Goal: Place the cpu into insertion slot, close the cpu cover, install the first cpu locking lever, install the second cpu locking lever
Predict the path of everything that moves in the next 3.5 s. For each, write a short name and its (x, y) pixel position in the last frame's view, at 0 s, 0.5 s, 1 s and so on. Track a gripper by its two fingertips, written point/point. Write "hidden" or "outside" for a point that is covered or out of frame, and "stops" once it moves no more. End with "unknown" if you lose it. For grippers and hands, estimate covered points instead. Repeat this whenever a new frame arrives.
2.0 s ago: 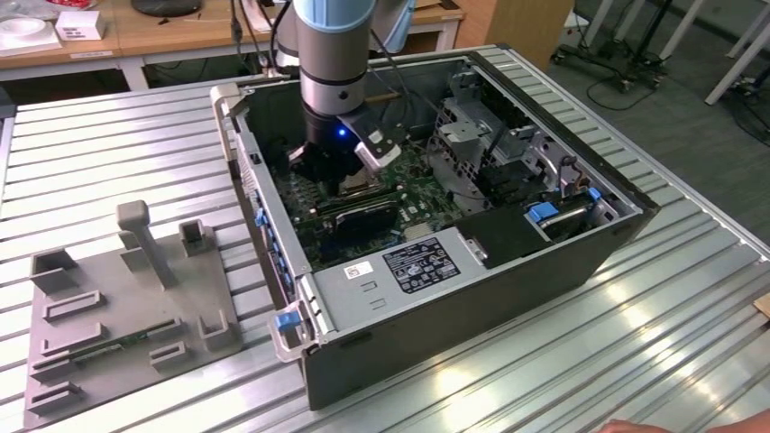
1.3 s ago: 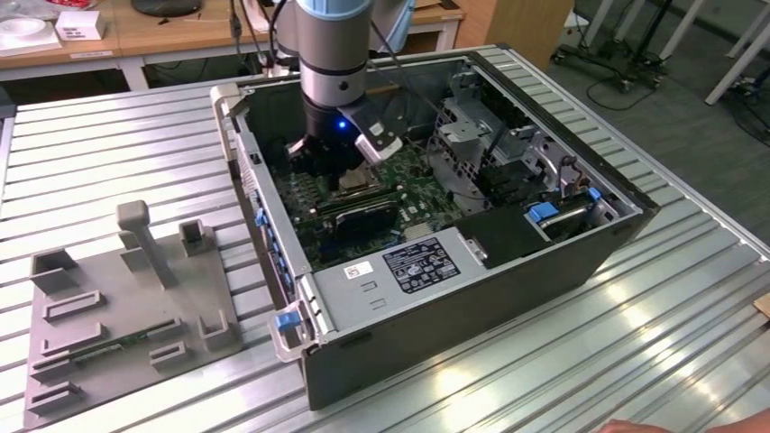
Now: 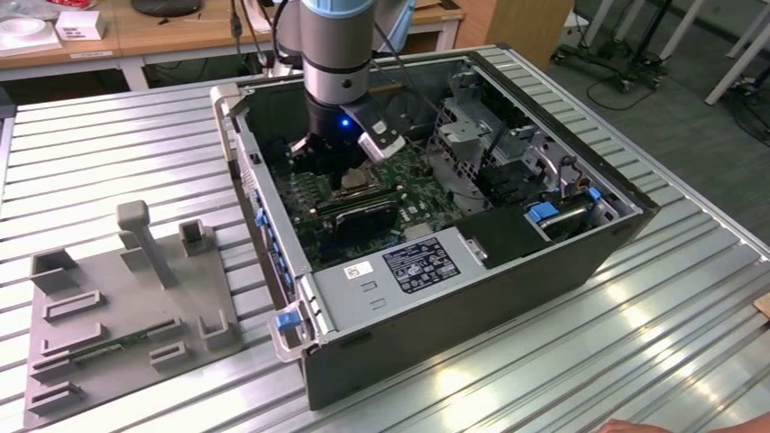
gripper: (337, 189)/(337, 190) (343, 187)/(343, 188) (350, 185)/(350, 185) (352, 180)/(352, 181) (353, 177)/(353, 177) stops

